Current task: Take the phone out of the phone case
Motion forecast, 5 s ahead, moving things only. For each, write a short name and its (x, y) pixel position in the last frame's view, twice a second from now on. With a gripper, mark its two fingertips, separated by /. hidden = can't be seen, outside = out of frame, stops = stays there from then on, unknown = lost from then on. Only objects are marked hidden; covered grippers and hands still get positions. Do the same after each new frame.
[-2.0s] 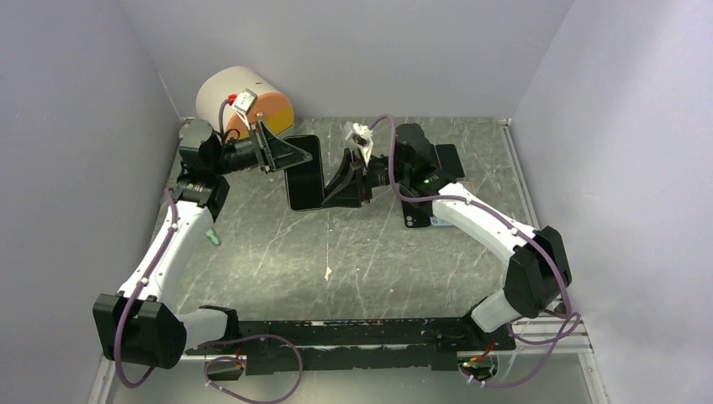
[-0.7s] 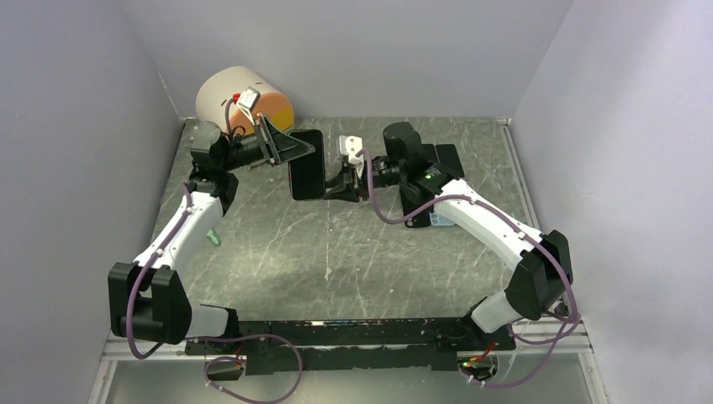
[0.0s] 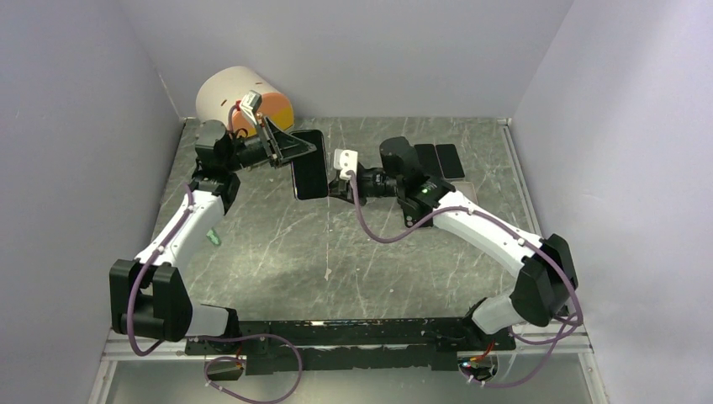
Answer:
black-screen smartphone: (309, 165) (309, 167) (308, 172) (308, 170) (308, 168) (309, 164) (307, 166) (314, 159) (322, 147) (323, 140) (323, 138)
black phone case: (309, 165) (309, 167) (308, 172) (308, 170) (308, 168) (309, 164) (307, 166) (314, 159) (322, 147) (323, 140) (323, 138)
robot's left gripper: (316, 148)/(316, 147) (314, 151)/(314, 150) (309, 155)/(311, 153) (309, 153)/(310, 151) (309, 150)/(310, 149) (313, 147)/(314, 146) (309, 149)/(311, 148) (307, 166)/(313, 159) (303, 171)/(308, 167) (310, 183)/(316, 179) (314, 181)/(320, 177)
robot's right gripper: (325, 192)/(326, 187) (328, 194)/(333, 186) (334, 191)/(346, 180) (327, 195)/(334, 193) (325, 191)/(330, 190) (318, 185)/(321, 185) (317, 187)/(317, 187) (325, 176)/(325, 177) (331, 168)/(332, 168) (330, 159)/(331, 160) (330, 158)/(330, 158)

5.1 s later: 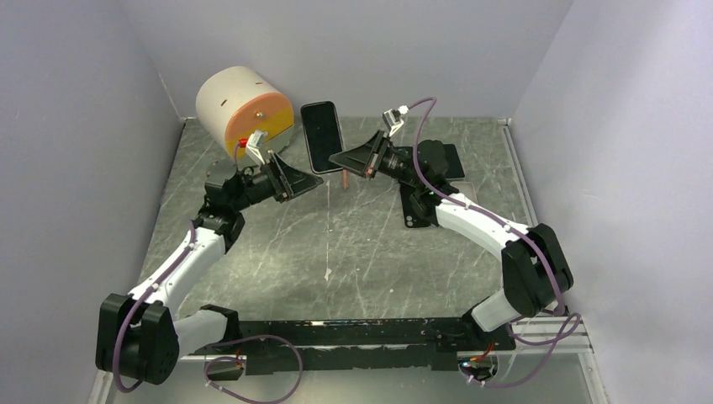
black-screen smartphone: (323, 137) (323, 136) (325, 134) (325, 135) (323, 142) (323, 149) (325, 172) (365, 167) (379, 172) stops
black phone case: (323, 137) (323, 136) (325, 134) (325, 135) (323, 142) (318, 143) (283, 143) (281, 168) (292, 184) stops
robot's left gripper: (316, 183)/(322, 179) (320, 182)/(325, 179) (320, 177)/(325, 173) (323, 172)/(327, 169) (321, 167)/(325, 165) (324, 163)/(324, 162) (283, 158)/(285, 158) (284, 187)/(285, 187) (292, 201)/(293, 201) stops
robot's right gripper: (330, 158)/(330, 158) (330, 158)/(330, 158) (331, 156)/(331, 156) (331, 156)/(331, 156) (329, 164)/(329, 164) (331, 169)/(331, 170) (334, 194)/(334, 194) (374, 185)/(374, 185) (384, 186)/(385, 186) (381, 181)/(384, 183) (384, 178)/(394, 181)

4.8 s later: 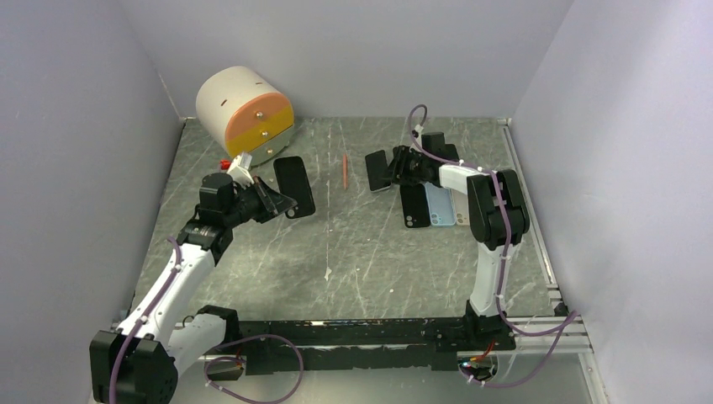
black phone case: (294, 187) (294, 187) (294, 190) (294, 192) (294, 193) (295, 193) (302, 195) (317, 200) (326, 199) (337, 203) (348, 207)
robot's left gripper: (294, 202)/(295, 202) (294, 202)/(295, 202) (294, 204)/(295, 204) (294, 207)/(295, 206) (294, 208)/(295, 207) (294, 208)/(295, 207) (298, 207)/(299, 206) (314, 214)/(315, 214) (321, 214)/(322, 214) (320, 219)/(322, 220) (315, 218)/(337, 221)
robot's right gripper: (382, 176)/(390, 180) (374, 175)/(392, 173) (362, 185)/(379, 178) (370, 184)/(378, 179) (373, 177)/(379, 173) (373, 175)/(381, 171) (351, 158)/(367, 154) (310, 183)/(325, 180) (306, 190)/(314, 189) (314, 195)/(314, 195) (336, 197)/(336, 197)

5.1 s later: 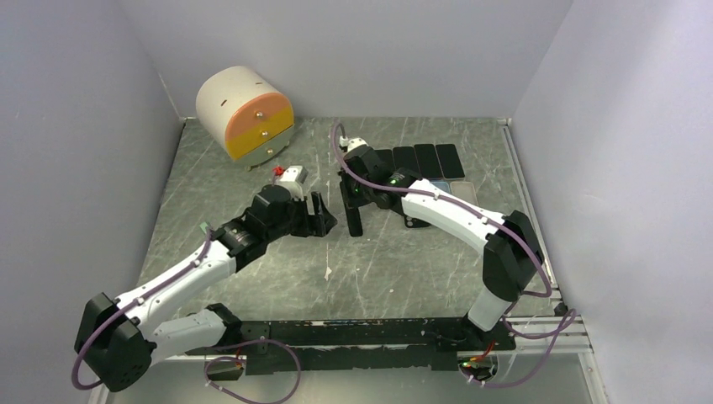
black phone case: (351, 208) (358, 214) (365, 220) (369, 224) (368, 226) (368, 229) (378, 220) (387, 210) stops
robot's left gripper: (311, 218)/(335, 220) (269, 216)/(295, 210) (257, 217)/(285, 212) (256, 217)/(283, 212) (255, 217)/(283, 211) (255, 217)/(283, 211) (255, 217)/(283, 211) (255, 217)/(282, 211) (254, 217)/(282, 211) (248, 216)/(277, 210) (206, 207)/(242, 199)
robot's right gripper: (346, 198)/(346, 198) (362, 205)/(362, 205) (358, 215)/(362, 213) (356, 221)/(364, 217) (348, 220)/(356, 215) (354, 231)/(358, 229) (364, 220)/(364, 220) (375, 210)/(375, 210) (377, 207)/(378, 207) (372, 190)/(392, 188) (424, 170)/(459, 175)

